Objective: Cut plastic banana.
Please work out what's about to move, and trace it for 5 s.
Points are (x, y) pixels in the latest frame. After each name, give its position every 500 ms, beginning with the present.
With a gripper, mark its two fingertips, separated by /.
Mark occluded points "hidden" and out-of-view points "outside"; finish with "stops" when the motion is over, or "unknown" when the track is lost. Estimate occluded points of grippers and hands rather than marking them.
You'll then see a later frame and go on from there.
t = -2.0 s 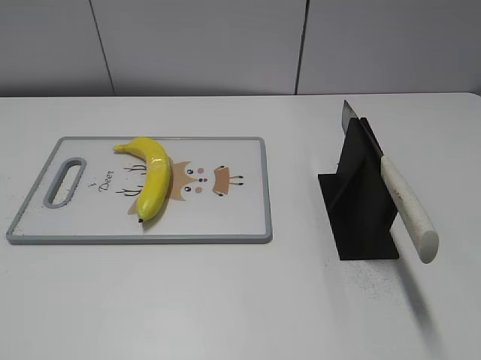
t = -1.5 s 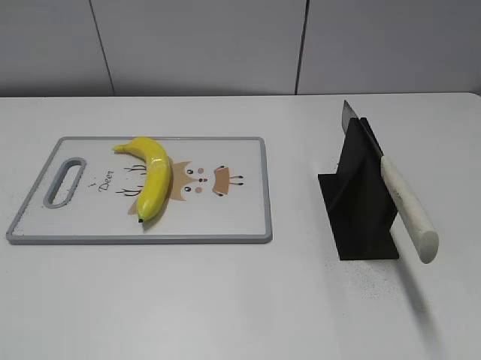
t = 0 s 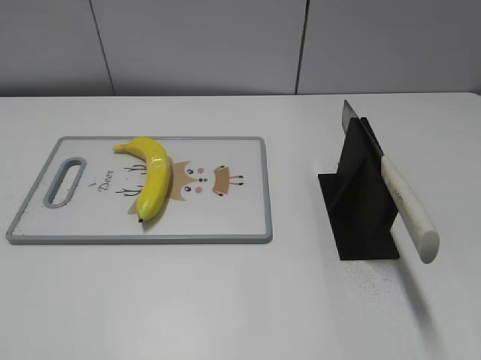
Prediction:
white-handled kitchen knife: (388, 174) (388, 174) (388, 174) (388, 174) (389, 171) (389, 168) (399, 146) (388, 74) (335, 41) (265, 40) (208, 56)
robot's right gripper: outside (471, 165)/outside (417, 196)/(467, 194) (388, 217)/(435, 213) (397, 225)/(412, 224) (394, 215)/(410, 215) (408, 193)/(424, 194) (404, 112)/(420, 112) (371, 89)/(382, 84) (318, 69)/(324, 62) (294, 82)/(295, 73)

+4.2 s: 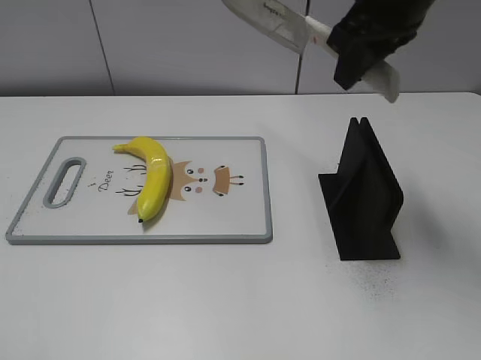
white-handled kitchen knife: (306, 39) (238, 41) (188, 65) (177, 91) (174, 99) (174, 101) (179, 113) (185, 126) (189, 144) (192, 157) (192, 155)
robot's left gripper: outside outside outside (72, 55)/(69, 92) (98, 89)/(96, 112) (108, 108)/(108, 109) (117, 122)/(117, 124) (124, 140)/(124, 141) (128, 154)/(128, 155) (137, 172)/(137, 173) (137, 172)/(137, 173)
robot's right gripper: (350, 81)/(360, 75) (303, 75)/(307, 67) (281, 87)/(280, 78) (264, 108)/(262, 100) (257, 114)/(255, 106) (256, 113)/(254, 105) (257, 113)/(256, 105) (260, 128)/(259, 121) (260, 144)/(260, 137) (263, 166)/(262, 160) (263, 166)/(262, 160)

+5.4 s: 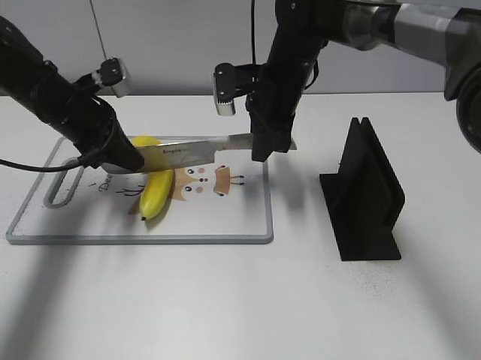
white-handled kitchen knife: (192, 154) (189, 133) (188, 110) (223, 67) (280, 48) (340, 38) (381, 48) (394, 88) (408, 129) (408, 137) (403, 142)
robot's left gripper: (135, 166)/(135, 167) (127, 125)/(128, 143) (120, 61)/(130, 96) (20, 5)/(58, 24) outside outside outside outside stops
robot's right gripper: (262, 154)/(261, 147) (260, 133)/(259, 125) (261, 117)/(261, 110) (287, 85)/(289, 77) (313, 35)/(323, 28) (344, 30)/(358, 27) (421, 100)/(438, 97) (430, 168)/(447, 167) (420, 178)/(437, 178) (417, 170)/(433, 170) (412, 183)/(429, 183)

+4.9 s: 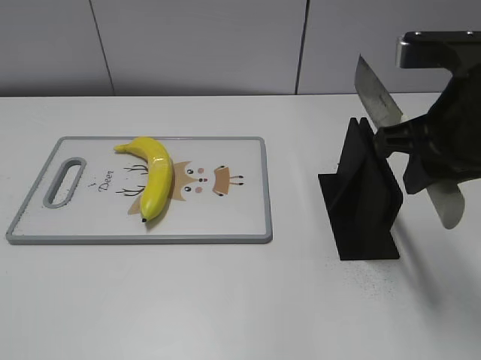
white-handled kitchen knife: (406, 139) (393, 150) (389, 165) (386, 169) stops
robot's right gripper: (415, 180)/(431, 179) (402, 190)/(417, 189) (398, 203)/(413, 202) (379, 208)/(435, 204) (410, 139)/(478, 132) outside outside outside stops

